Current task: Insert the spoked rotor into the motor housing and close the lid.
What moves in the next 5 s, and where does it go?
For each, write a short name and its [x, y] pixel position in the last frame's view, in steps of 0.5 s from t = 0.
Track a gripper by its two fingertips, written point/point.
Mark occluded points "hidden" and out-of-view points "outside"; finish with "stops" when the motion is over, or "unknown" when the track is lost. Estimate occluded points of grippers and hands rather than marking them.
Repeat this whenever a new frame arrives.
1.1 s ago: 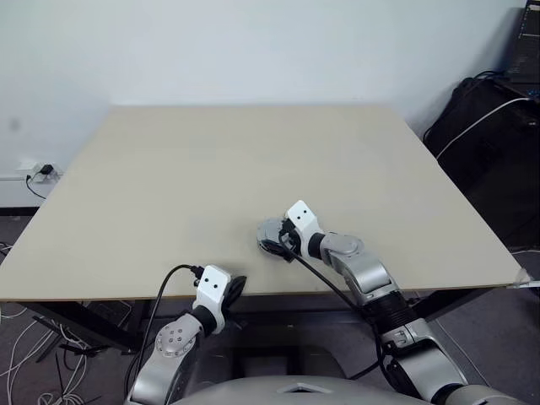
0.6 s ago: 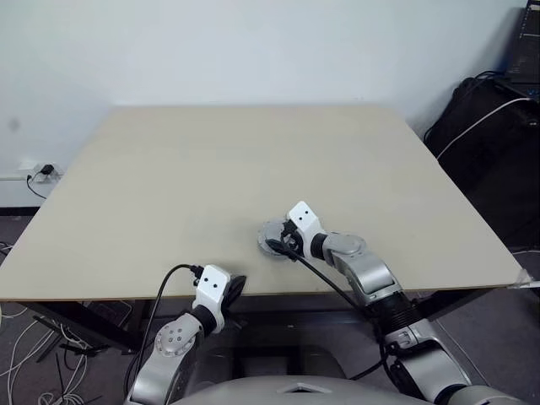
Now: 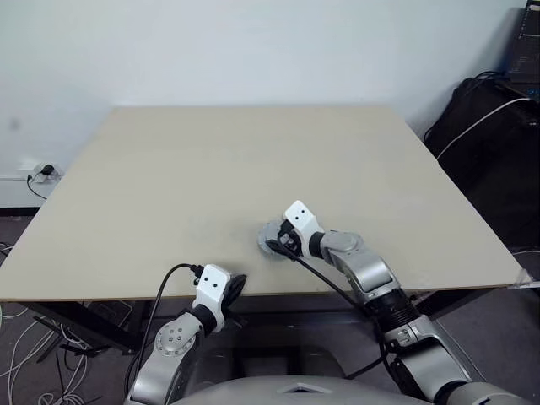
left gripper: [246, 274]/[243, 325] [247, 245]/[245, 283] [257, 223]/[256, 245] [270, 230]/[264, 251] [271, 233]/[265, 253] [271, 235]/[265, 255] [270, 234]/[263, 255] [267, 234]/[261, 255] [265, 234]/[259, 255] [257, 229]/[256, 253] [249, 221]/[255, 248]
right gripper: [266, 241]/[284, 223] [267, 242]/[283, 223] [267, 244]/[284, 223] [267, 248]/[286, 224] [280, 250]/[302, 227] [284, 240]/[304, 241] [281, 235]/[298, 250] [282, 237]/[296, 252] [283, 238]/[295, 254] stops

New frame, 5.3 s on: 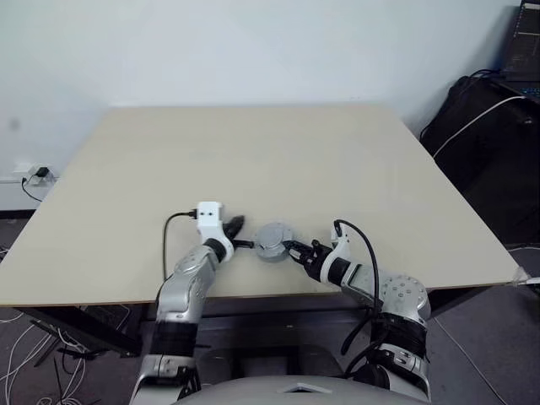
round grey lid: [274, 238] [279, 217] [256, 211] [250, 224] [243, 242] [243, 242] [216, 202] [218, 199] [220, 199] [215, 210] [219, 208]
grey motor housing: [274, 244] [279, 223] [256, 218] [250, 231] [244, 248] [244, 248] [217, 207] [219, 203] [221, 203] [216, 216] [219, 214]
left gripper: [244, 216]/[254, 245] [225, 241]/[232, 275] [235, 233]/[232, 256] [234, 234]/[238, 251] [239, 235]/[236, 262] [239, 236]/[236, 262] [213, 197]/[213, 218] [216, 188]/[217, 209] [219, 182]/[221, 204] [201, 219]/[229, 222] [175, 245]/[210, 244]
right gripper: [282, 242]/[292, 256] [290, 221]/[296, 237] [272, 217]/[278, 232] [266, 229]/[271, 243] [260, 244]/[268, 257] [257, 241]/[268, 256] [267, 251]/[284, 248] [276, 250]/[301, 239] [287, 248]/[314, 231] [291, 252]/[320, 238] [308, 243]/[340, 235]

